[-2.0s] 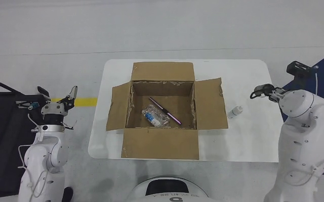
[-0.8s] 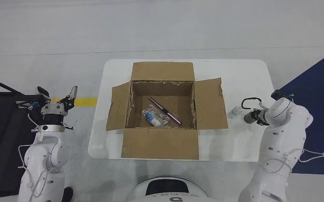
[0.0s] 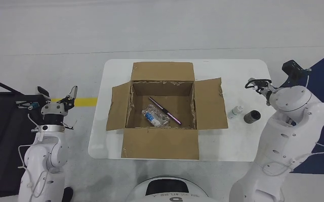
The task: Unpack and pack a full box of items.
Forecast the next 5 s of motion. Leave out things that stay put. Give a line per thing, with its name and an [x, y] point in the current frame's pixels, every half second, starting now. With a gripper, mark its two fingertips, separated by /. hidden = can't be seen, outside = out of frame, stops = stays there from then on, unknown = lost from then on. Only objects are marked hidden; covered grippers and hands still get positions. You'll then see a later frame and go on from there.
clear plastic bottle with blue label: [155, 117] [155, 117] [155, 117] [156, 117] [159, 116] [160, 116] [159, 117] [158, 115] [165, 103] [191, 86] [233, 76]
robot's left gripper: [38, 88]/[77, 87] [48, 86]/[86, 88] [84, 91]/[115, 99] [110, 90]/[137, 101] [105, 89]/[132, 96] stops
robot's right gripper: [249, 78]/[273, 99] [212, 68]/[237, 78] [171, 80]/[195, 78] [164, 93]/[186, 87] [161, 103]/[181, 93] [149, 121]/[167, 102] [153, 122]/[168, 106] [156, 119]/[160, 115] [159, 107]/[160, 106] [201, 79]/[203, 78] [208, 76]/[211, 76]

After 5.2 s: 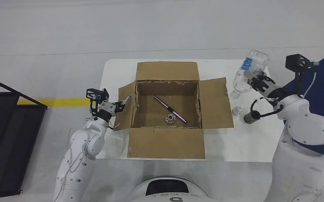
clear plastic bottle with blue label: [250, 73] [287, 105] [273, 116] [268, 121] [271, 124] [274, 126] [274, 125] [274, 125] hidden [274, 125] [274, 125]
robot's right gripper: [248, 71]/[250, 72] [287, 105]/[288, 107] [273, 115]/[275, 117] [261, 113]/[278, 125] [263, 102]/[284, 119] [266, 101]/[288, 120] [228, 83]/[251, 88] [206, 87]/[229, 86] [166, 101]/[185, 79] [163, 109]/[170, 101] [166, 109]/[173, 101]

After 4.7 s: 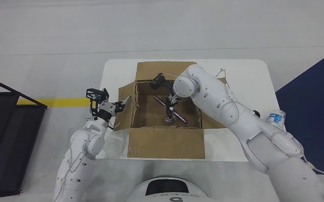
shiny metal rod: [170, 109] [170, 109] [170, 109] [170, 109] [169, 109] [169, 108] [171, 101] [189, 86] [222, 84] [245, 89] [261, 108]
robot's right gripper: [164, 108]/[173, 99] [166, 109]/[173, 102] [161, 107]/[167, 99] [164, 112]/[169, 106] [168, 112]/[173, 106] [169, 108]/[169, 108] [166, 103]/[167, 103] [194, 85]/[194, 85] [220, 86]/[220, 86] [255, 89]/[256, 89] [259, 109]/[259, 109]

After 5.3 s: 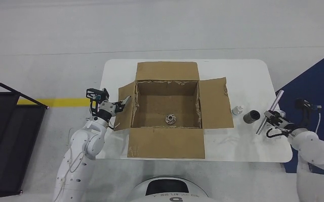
shiny metal rod: [270, 113] [264, 114] [260, 114] [261, 115] [263, 118] [259, 121] [253, 125] [249, 125] stops
robot's right gripper: [269, 113]/[269, 113] [263, 115]/[264, 115] [258, 114]/[258, 114] [262, 115]/[263, 116] [264, 116]/[264, 116] [255, 121]/[255, 121] [251, 124]/[252, 124] [247, 122]/[253, 125] [259, 106]/[265, 110] [218, 99]/[228, 94] [205, 105]/[226, 91]

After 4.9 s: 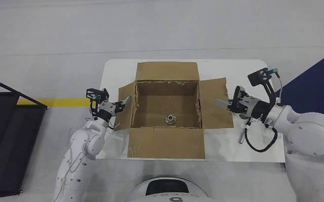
robot's right gripper: [212, 101]/[233, 91] [166, 106]/[181, 86] [162, 116]/[172, 93] [165, 121]/[170, 105] [166, 123]/[170, 110] [167, 122]/[170, 109] [168, 116]/[171, 107] [166, 121]/[169, 110] [166, 124]/[169, 112] [167, 121]/[171, 110] [166, 117]/[170, 108]

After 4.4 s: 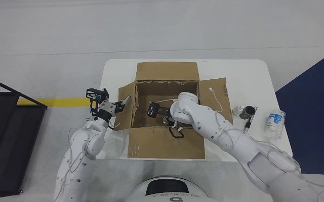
round metal gear: [168, 120] [168, 117] [169, 115] [172, 107] [177, 97] [198, 96] [245, 106] [246, 115] [237, 123] [233, 127] [232, 129]
robot's right gripper: [167, 123]/[171, 111] [167, 115]/[170, 107] [167, 115]/[171, 106] [168, 113]/[170, 110] [164, 105]/[166, 102] [201, 84]/[204, 82] [258, 101]/[261, 101] [245, 118]/[248, 118] [236, 121]/[239, 121] [233, 124]/[236, 124] [229, 126]/[236, 126]

